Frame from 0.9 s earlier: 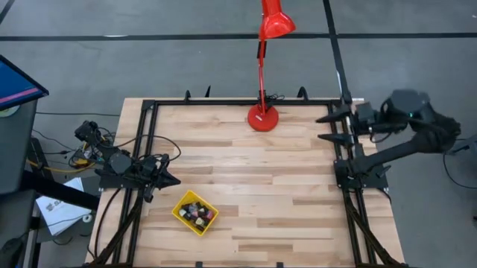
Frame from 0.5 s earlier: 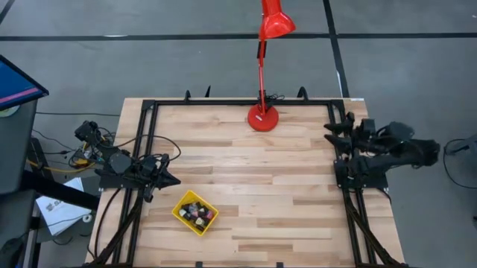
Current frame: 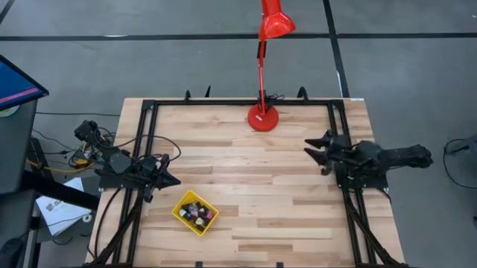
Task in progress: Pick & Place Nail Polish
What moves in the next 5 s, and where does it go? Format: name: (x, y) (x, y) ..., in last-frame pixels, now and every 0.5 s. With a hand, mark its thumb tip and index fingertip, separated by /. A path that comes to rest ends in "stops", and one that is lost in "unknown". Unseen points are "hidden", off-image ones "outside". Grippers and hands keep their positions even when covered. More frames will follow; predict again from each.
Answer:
human hand: outside outside outside (0, 264)/(8, 258) (0, 251)/(4, 242) (0, 252)/(6, 243) stops

